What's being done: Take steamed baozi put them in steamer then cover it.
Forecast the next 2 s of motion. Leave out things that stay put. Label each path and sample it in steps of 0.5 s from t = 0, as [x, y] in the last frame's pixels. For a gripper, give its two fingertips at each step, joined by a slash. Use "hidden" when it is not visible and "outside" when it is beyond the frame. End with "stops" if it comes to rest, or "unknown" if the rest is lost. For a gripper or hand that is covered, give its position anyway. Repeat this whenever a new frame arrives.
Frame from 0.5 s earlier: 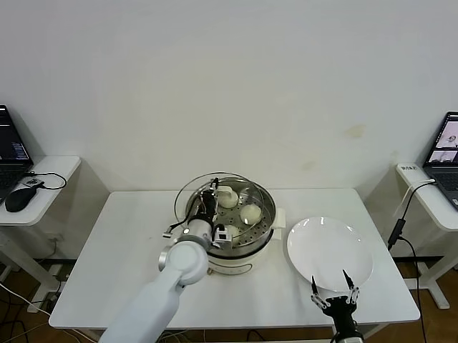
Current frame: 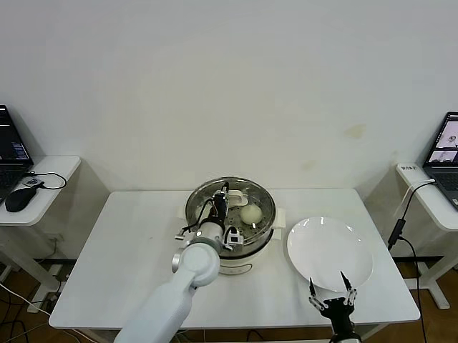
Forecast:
robot's left gripper: [228, 182]/[228, 184] [230, 185]/[230, 187] [229, 179]/[231, 192] [218, 187]/[226, 209] [150, 219]/[180, 234]
robot's right gripper: [342, 273]/[313, 278] [340, 274]/[311, 280] [336, 276]/[307, 281] [337, 277]/[308, 283] [334, 278]/[305, 285]

